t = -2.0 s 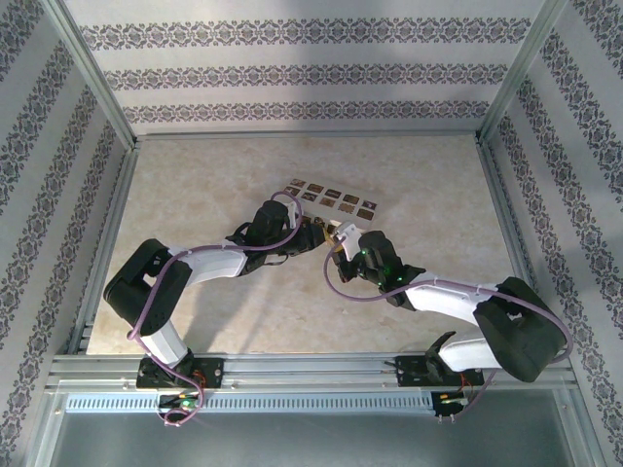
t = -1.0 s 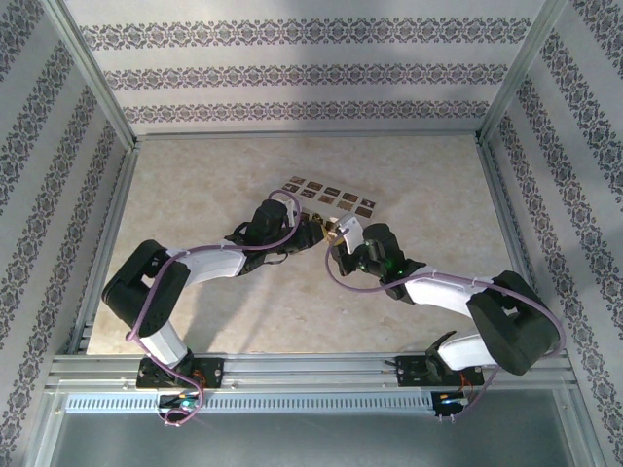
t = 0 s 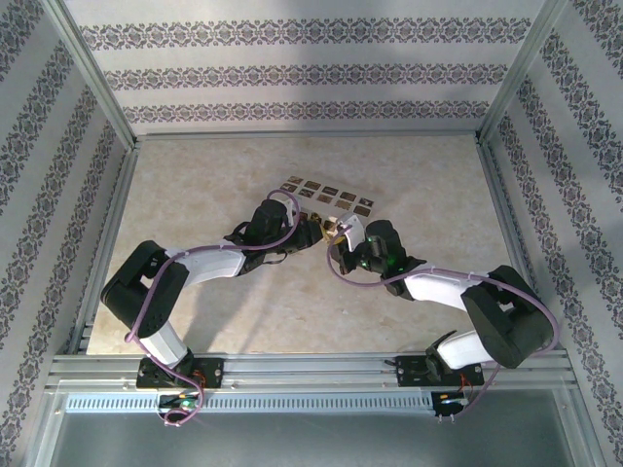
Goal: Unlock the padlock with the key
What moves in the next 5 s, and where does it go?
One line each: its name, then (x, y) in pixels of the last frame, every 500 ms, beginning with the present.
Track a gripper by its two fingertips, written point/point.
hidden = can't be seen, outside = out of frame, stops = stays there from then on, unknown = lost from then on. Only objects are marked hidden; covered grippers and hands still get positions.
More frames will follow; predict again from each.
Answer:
robot's right gripper: (328, 244)/(328, 244) (327, 244)/(327, 244) (328, 242)/(328, 242) (327, 242)/(327, 242) (326, 240)/(326, 239) stops

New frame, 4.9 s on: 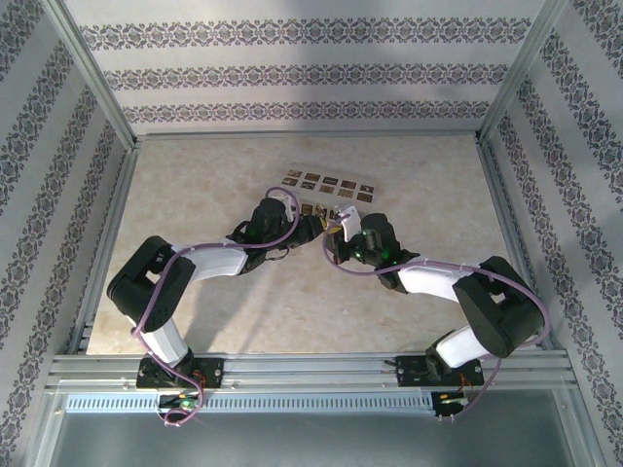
small blue padlock: (320, 216) (321, 230) (324, 234) (324, 234) (324, 233) (324, 232) (324, 232) (324, 232) stops
robot's left gripper: (320, 228)/(324, 226) (321, 239)/(326, 237) (311, 247)/(320, 242) (297, 241)/(304, 234) (307, 240)/(311, 232) (318, 235)/(321, 228) (324, 236)/(325, 232) (324, 234)/(325, 232) (322, 234)/(322, 233) (321, 236)/(321, 235) (320, 239)/(320, 238)
robot's right gripper: (323, 234)/(323, 234) (327, 244)/(327, 244) (327, 246)/(327, 246) (326, 243)/(326, 243) (325, 244)/(325, 244) (325, 243)/(325, 243) (325, 242)/(325, 243) (326, 242)/(326, 242) (340, 240)/(350, 241) (339, 249)/(357, 231) (336, 267)/(342, 246)

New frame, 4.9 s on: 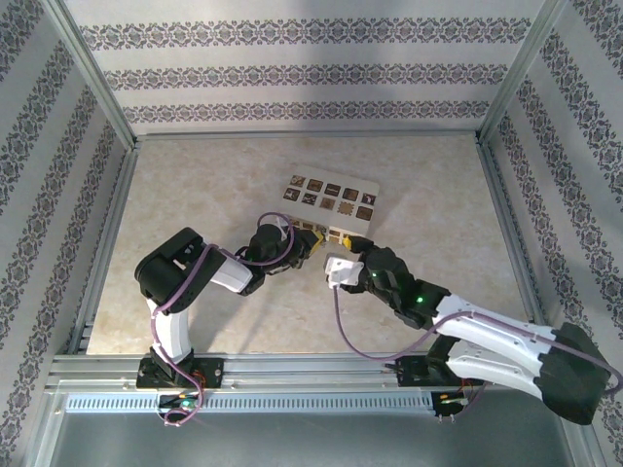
robot's right gripper: (337, 265)/(345, 242) (327, 264)/(330, 249) (326, 252)/(328, 243) (325, 250)/(326, 245) (323, 250)/(325, 244) (324, 246)/(326, 240) (325, 248)/(327, 241) (324, 247)/(326, 240) stops

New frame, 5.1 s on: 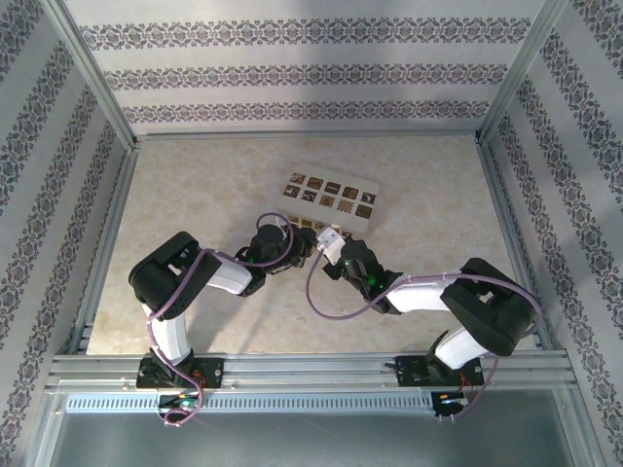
cream box with picture squares: (328, 203) (328, 204) (327, 205) (328, 211) (329, 212) (329, 212) (329, 212) (329, 212) (327, 214) (322, 219) (317, 224)
small blue padlock: hidden (322, 239) (322, 241) (329, 245) (331, 247) (323, 250) (323, 250) (323, 250) (324, 252) (326, 255) (328, 259)
robot's left gripper: (320, 236)/(320, 235) (321, 242)/(321, 240) (307, 241)/(311, 233) (259, 222)/(269, 214) (235, 227)/(249, 221) (220, 221)/(241, 213) (225, 208)/(251, 198) (268, 195)/(288, 189) (272, 211)/(288, 206) (265, 230)/(280, 224) (260, 244)/(275, 236)
robot's right gripper: (324, 244)/(324, 244) (324, 250)/(325, 250) (326, 254)/(326, 254) (333, 257)/(333, 257) (334, 259)/(335, 259) (337, 259)/(346, 257) (358, 236)/(381, 237) (364, 235)/(384, 246) (354, 217)/(373, 227) (347, 206)/(365, 214) (343, 205)/(364, 210)

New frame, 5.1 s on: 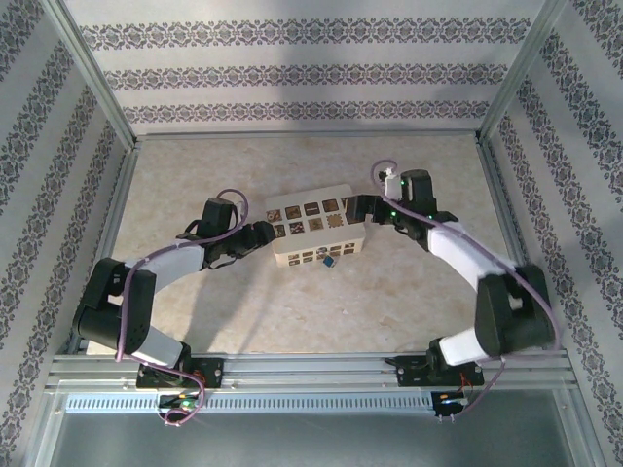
robot's right gripper: (347, 205)/(372, 206) (330, 272)/(355, 257) (326, 285)/(346, 268) (321, 275)/(336, 262) (327, 266)/(335, 260) (331, 262)/(331, 262) (332, 261)/(332, 261) (324, 272)/(335, 263) (321, 267)/(332, 257) (326, 261)/(329, 258) (331, 262)/(332, 261)

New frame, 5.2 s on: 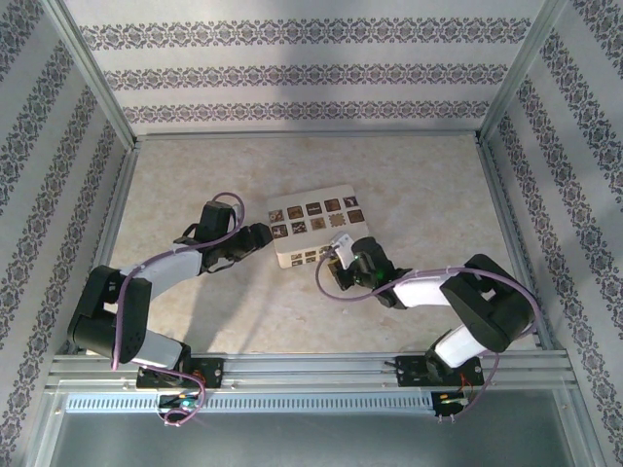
robot's left gripper: (255, 246)/(271, 237) (255, 249)/(270, 240) (245, 230)/(265, 223) (269, 199)/(291, 201) (275, 204)/(294, 206) (272, 208)/(291, 210) (273, 208)/(291, 210) (273, 208)/(292, 210) (273, 208)/(292, 210) (273, 208)/(292, 211) (265, 208)/(286, 210)
robot's right gripper: (331, 262)/(333, 261) (325, 267)/(327, 266) (327, 263)/(328, 262) (332, 261)/(333, 261) (333, 260)/(334, 260) (334, 258)/(335, 258) (335, 256)/(336, 256) (338, 252)/(338, 252) (341, 251)/(341, 251) (347, 246)/(347, 246) (351, 242)/(352, 242)

